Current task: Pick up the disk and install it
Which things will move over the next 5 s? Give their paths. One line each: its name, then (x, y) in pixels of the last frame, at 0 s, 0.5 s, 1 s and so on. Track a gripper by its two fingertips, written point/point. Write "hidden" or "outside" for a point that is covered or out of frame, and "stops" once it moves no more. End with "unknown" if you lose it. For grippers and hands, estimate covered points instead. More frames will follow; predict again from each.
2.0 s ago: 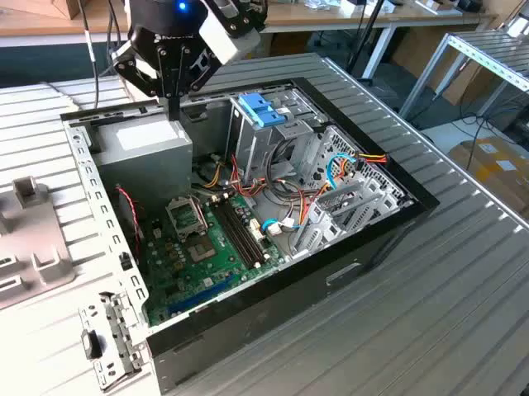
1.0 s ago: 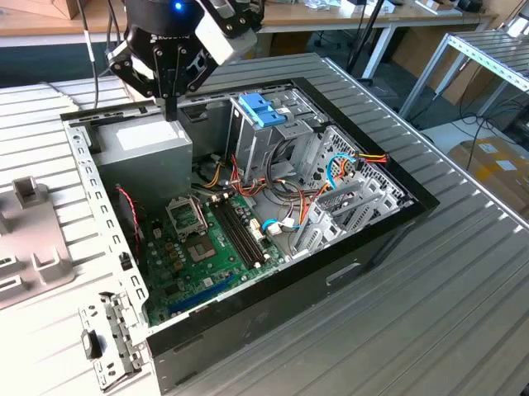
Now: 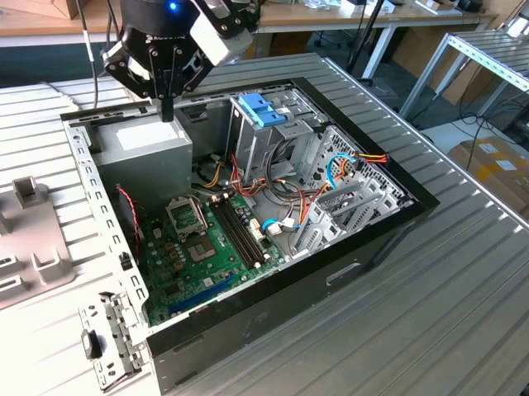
gripper: (170, 120)/(169, 120) (168, 120)/(168, 120) (167, 121)/(166, 121) (165, 121)/(165, 121) (163, 121)/(163, 122) (162, 122)/(162, 122) (161, 122)/(160, 122) (159, 122)/(159, 122) (157, 123)/(156, 123) stops

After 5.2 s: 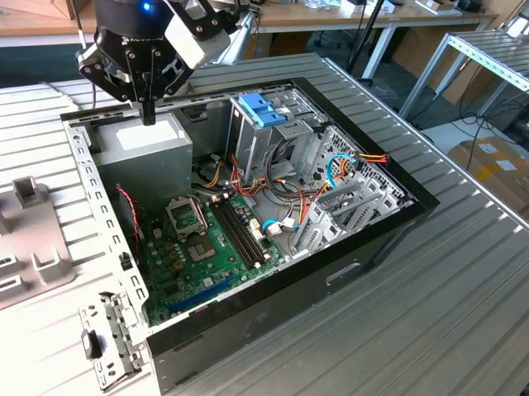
gripper: (152, 124)/(152, 124) (150, 124)/(150, 124) (149, 125)/(148, 125) (147, 125)/(147, 125) (145, 125)/(145, 125) (144, 126)/(143, 126) (143, 126)/(142, 126) (141, 126)/(140, 126) (138, 127)/(137, 127) (134, 128)/(133, 128) (131, 128)/(131, 129)

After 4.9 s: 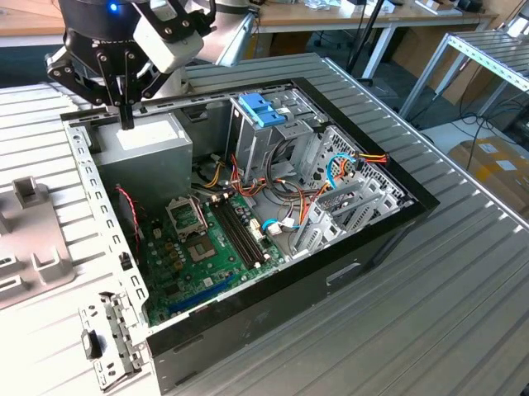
gripper: (131, 128)/(131, 128) (129, 129)/(129, 129) (127, 129)/(127, 129) (125, 130)/(124, 130) (122, 130)/(122, 130) (121, 130)/(121, 131) (120, 131)/(119, 131) (118, 131)/(118, 131) (117, 131)/(116, 132) stops

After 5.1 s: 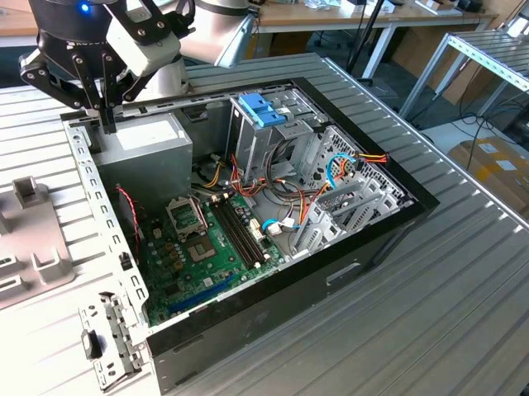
gripper: (114, 132)/(113, 132) (113, 132)/(112, 132) (111, 133)/(111, 133) (110, 133)/(110, 133) (109, 133)/(108, 133) (108, 133)/(108, 133) (107, 133)/(107, 134) (106, 134)/(106, 134) (105, 134)/(105, 134) stops

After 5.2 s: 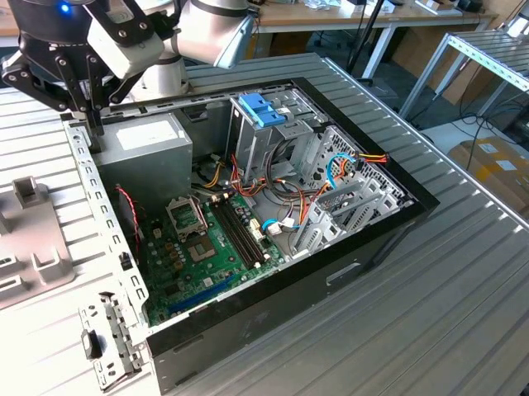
gripper: (101, 135)/(101, 135) (99, 135)/(99, 135) (98, 136)/(97, 136) (96, 136)/(96, 136) (95, 136)/(95, 136) (94, 137)/(93, 137) (92, 137)/(91, 137) (91, 137)/(90, 137) (89, 137)/(89, 138) stops

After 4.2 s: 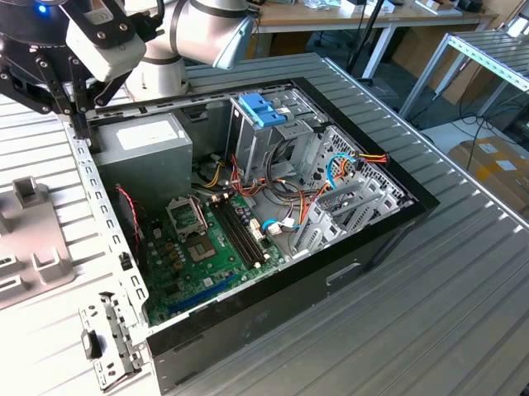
gripper: (88, 138)/(88, 138) (87, 138)/(86, 138) (85, 139)/(84, 139) (83, 139)/(83, 139) (81, 139)/(81, 139) (80, 140)/(79, 140) (79, 140)/(78, 140) (78, 140)/(77, 140) stops

